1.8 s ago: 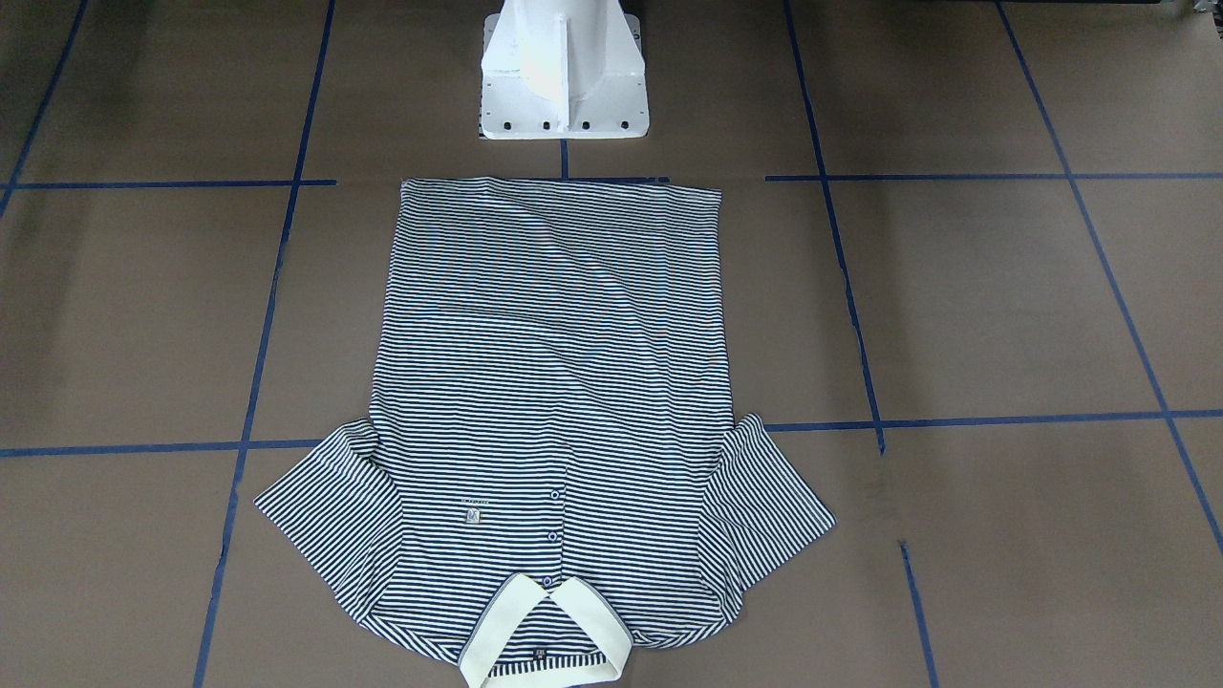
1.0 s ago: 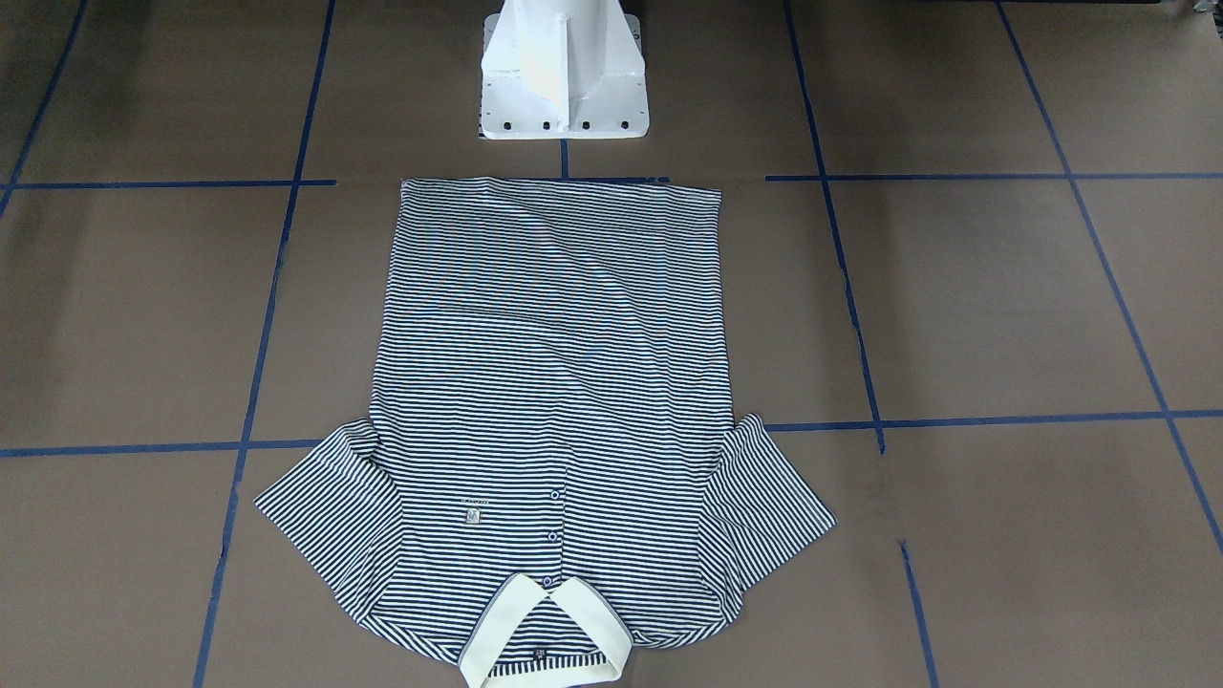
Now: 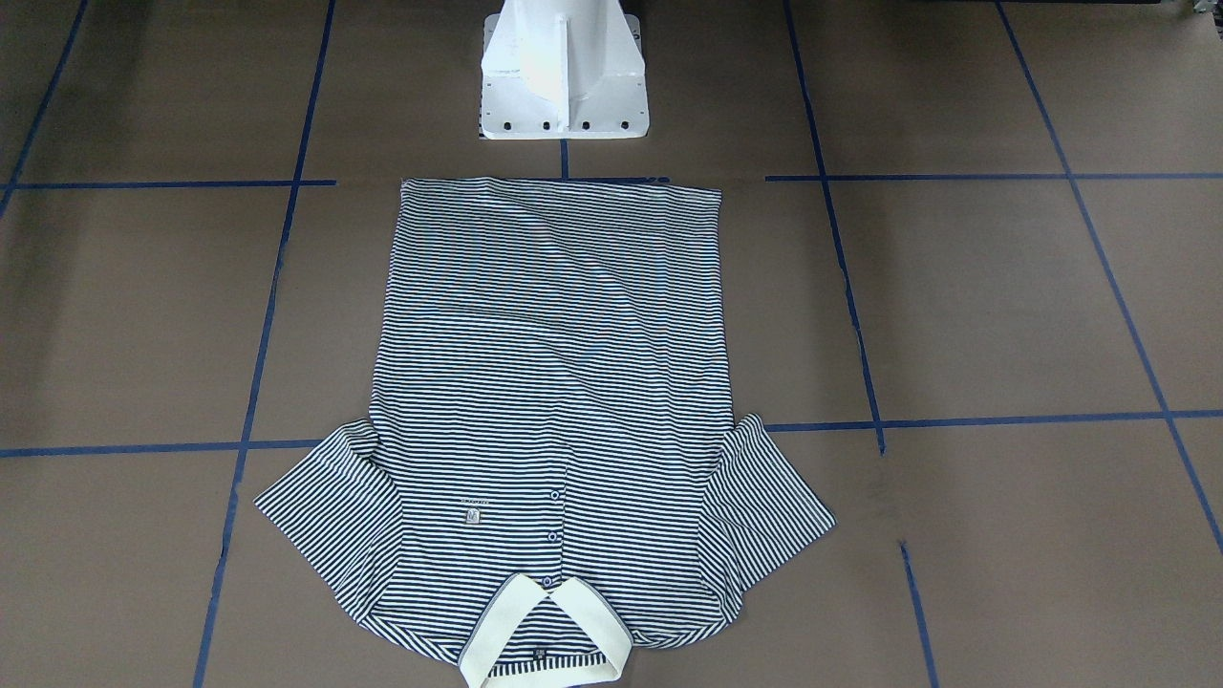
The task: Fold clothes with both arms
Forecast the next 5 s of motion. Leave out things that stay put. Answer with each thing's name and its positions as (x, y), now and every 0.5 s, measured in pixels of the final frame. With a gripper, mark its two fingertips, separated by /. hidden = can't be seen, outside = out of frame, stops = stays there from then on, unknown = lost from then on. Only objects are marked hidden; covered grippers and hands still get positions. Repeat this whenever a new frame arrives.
robot's left gripper: outside outside (1185, 429)/(1091, 378) (1052, 453)/(967, 414) (971, 468)/(890, 434) (955, 465)/(875, 431) stops
robot's right gripper: outside outside outside (150, 499)/(58, 511) (281, 534)/(201, 534) (295, 517)/(233, 520) (282, 511)/(232, 513) (279, 509)/(233, 510) (281, 508)/(235, 509) (284, 505)/(241, 506) (288, 499)/(245, 500)

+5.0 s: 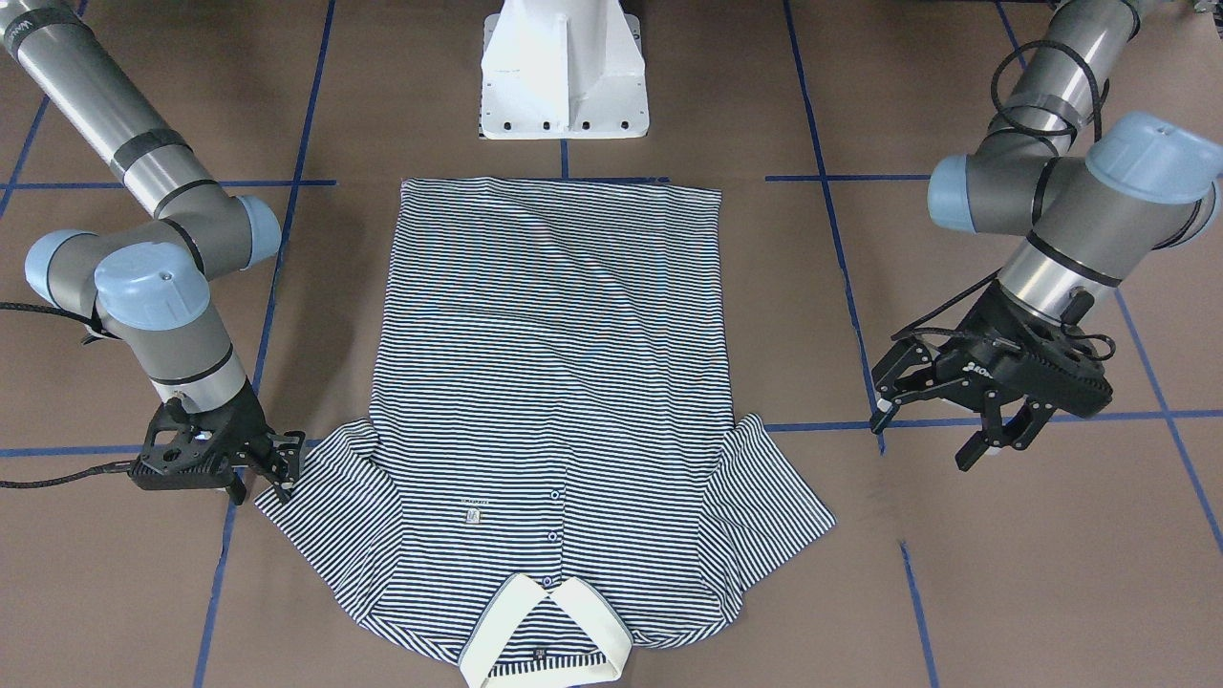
robot's right gripper: (288, 499)/(245, 501) (285, 499)/(250, 500) (274, 503)/(273, 503) (311, 511)/(310, 511) (422, 495)/(421, 495) (469, 494)/(468, 494) (481, 505)/(460, 499) (483, 513)/(409, 506) (455, 503)/(383, 506) (431, 500)/(378, 502) (415, 491)/(365, 492)

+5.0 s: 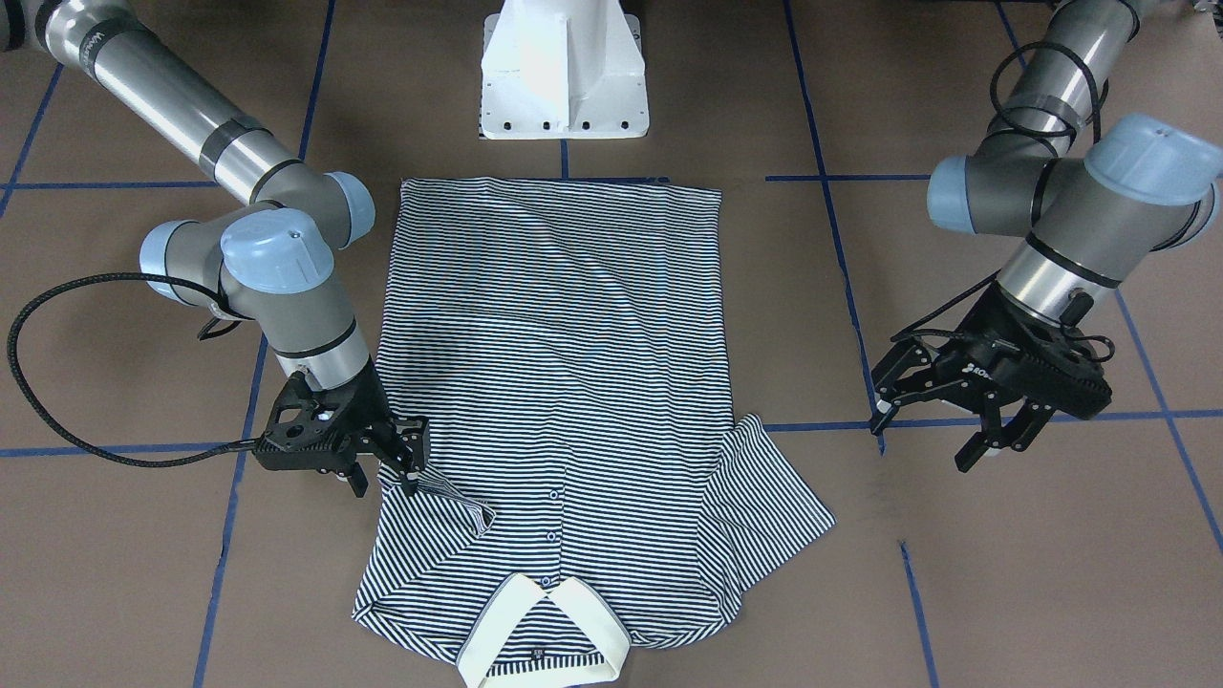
robot's left gripper: (955, 466)/(876, 432) (955, 465)/(875, 432) (955, 466)/(875, 432) (955, 466)/(877, 432) (955, 466)/(876, 433) (954, 468)/(875, 435) (960, 494)/(881, 469) (906, 503)/(847, 494) (880, 513)/(825, 507) (870, 526)/(820, 521) (851, 520)/(805, 516)
robot's right gripper: (415, 491)/(365, 493) (407, 487)/(372, 488) (394, 475)/(392, 475) (403, 459)/(402, 459) (442, 440)/(426, 440) (467, 413)/(393, 417) (332, 450)/(243, 462) (221, 459)/(126, 479) (212, 459)/(117, 478) stops

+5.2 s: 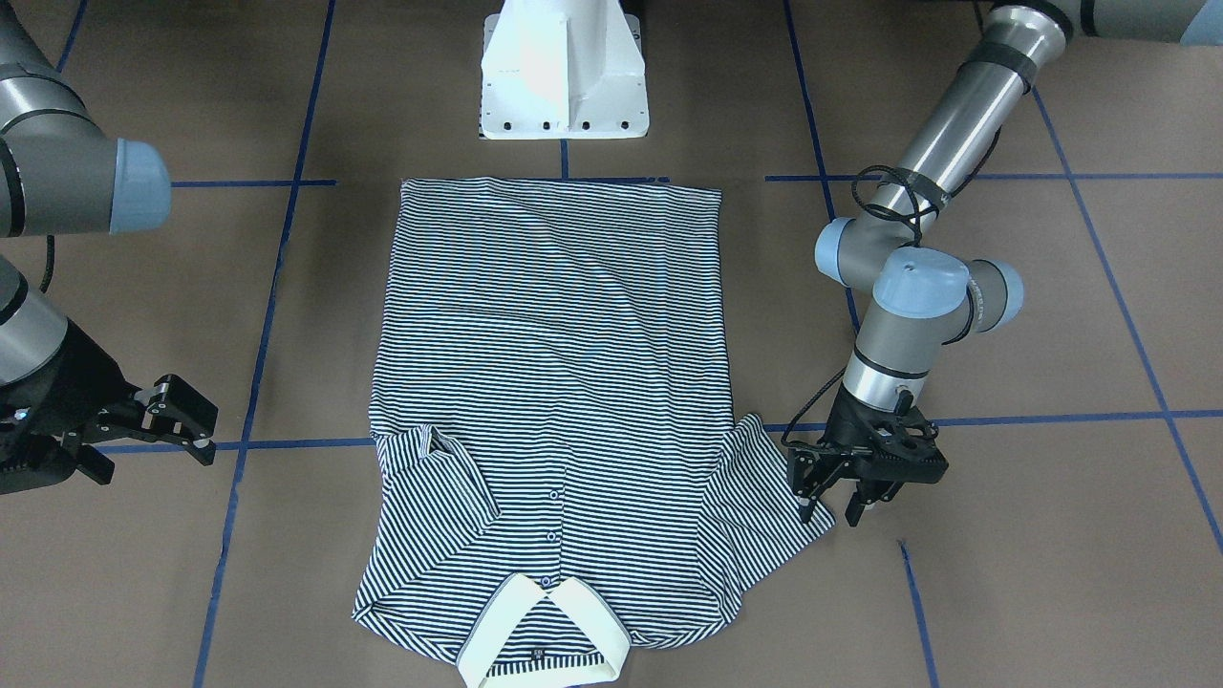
robot's left gripper: (848, 521)/(804, 517) (843, 526)/(802, 523) (838, 524)/(801, 522) (816, 524)/(814, 524) (792, 523)/(791, 523) (702, 518)/(701, 518) (641, 515)/(640, 515) (634, 500)/(602, 498) (680, 420)/(605, 404) (722, 302)/(653, 280) (722, 214)/(668, 202)
robot's right gripper: (210, 458)/(115, 477) (208, 459)/(113, 478) (208, 460)/(113, 478) (206, 459)/(112, 477) (205, 459)/(111, 477) (202, 461)/(107, 478) (196, 467)/(100, 482) (208, 462)/(113, 477) (354, 381)/(272, 391) (472, 230)/(405, 236) (482, 175)/(423, 174)

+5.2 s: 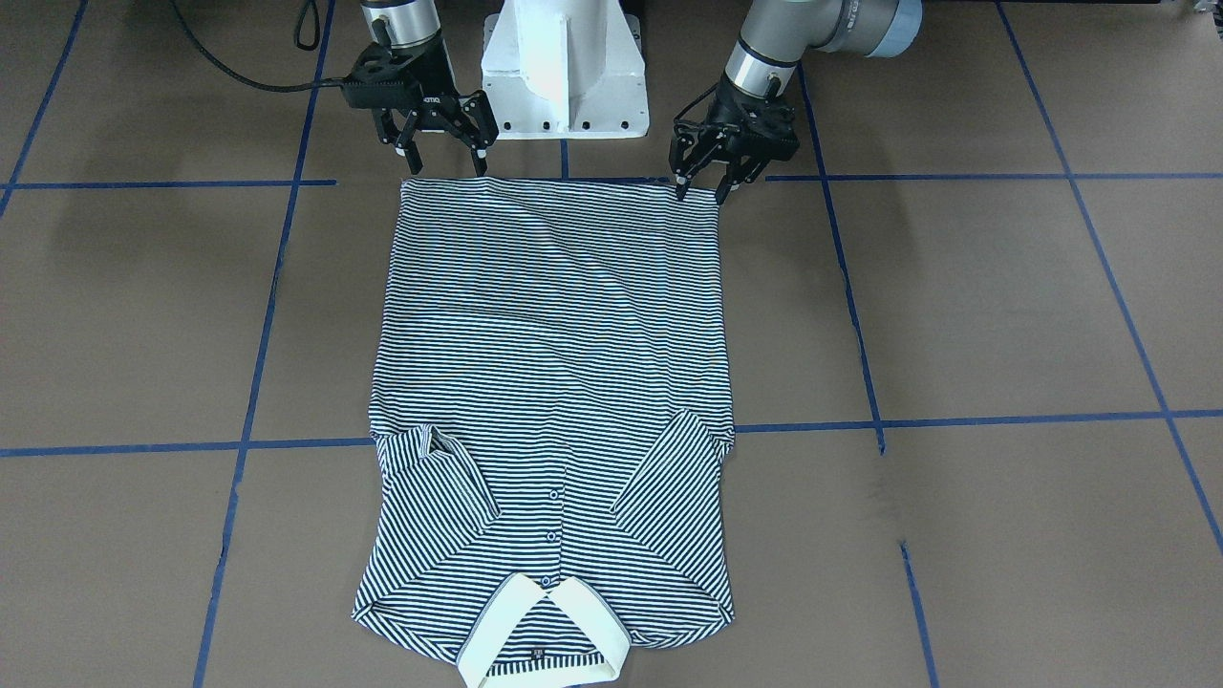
robot's left gripper: (720, 201)/(675, 195) (724, 205)/(689, 202) (727, 211)/(695, 209) (723, 207)/(691, 205) (716, 203)/(689, 201) (700, 199)/(699, 199) (686, 195)/(685, 194) (672, 191)/(671, 191) stops
robot's right gripper: (481, 174)/(421, 173) (481, 175)/(420, 174) (480, 175)/(420, 174) (480, 176)/(420, 175) (480, 176)/(420, 175) (480, 179)/(420, 177) (472, 181)/(414, 179) (438, 193)/(396, 189) (424, 198)/(390, 194) stops

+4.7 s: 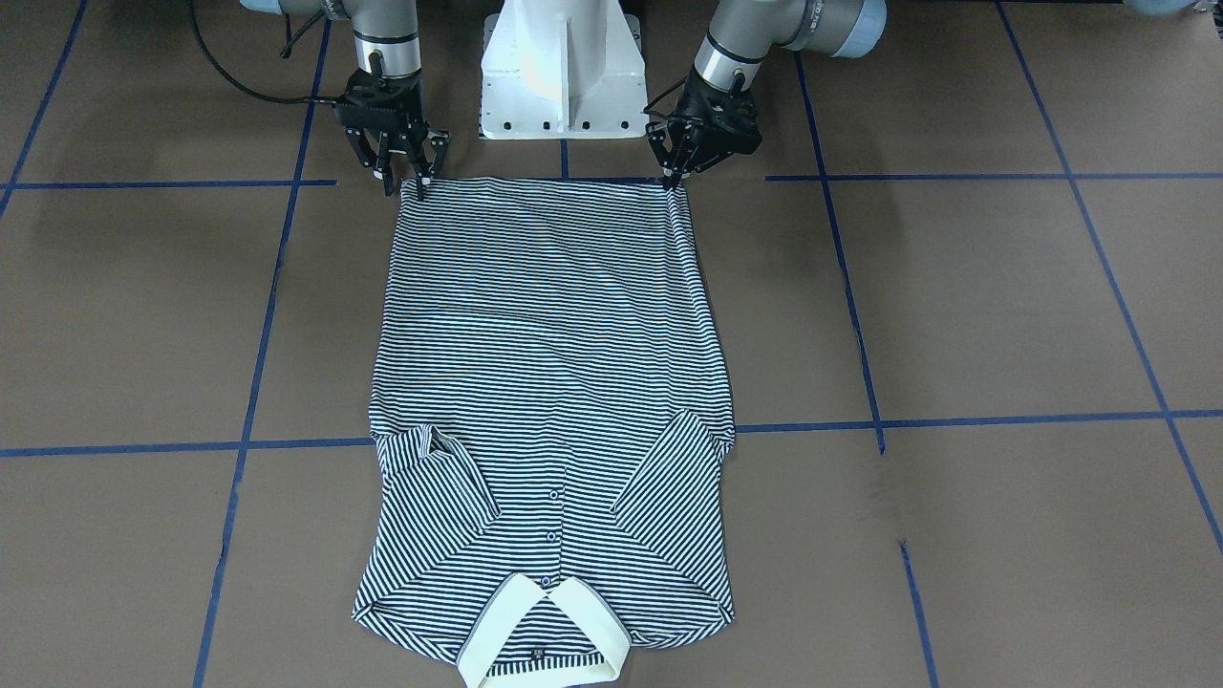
striped polo shirt: (548, 430) (548, 430) (547, 426) (541, 397) (536, 307) (542, 334) (549, 379) (556, 421) stops
robot's left gripper: (667, 189)/(666, 189) (666, 188)/(665, 188) (661, 186)/(660, 186) (643, 117)/(643, 117) (666, 32)/(665, 32) (692, 140)/(691, 140) (746, 279)/(745, 279) (769, 413)/(768, 413) (773, 492)/(771, 492) (757, 486)/(741, 486) (799, 430)/(732, 416)
robot's right gripper: (422, 199)/(392, 196) (422, 198)/(398, 195) (415, 193)/(414, 193) (405, 151)/(404, 151) (357, 49)/(356, 49) (357, 110)/(356, 110) (353, 279)/(352, 279) (362, 435)/(361, 435) (367, 522)/(366, 522) (368, 517)/(365, 517) (371, 516)/(309, 514)

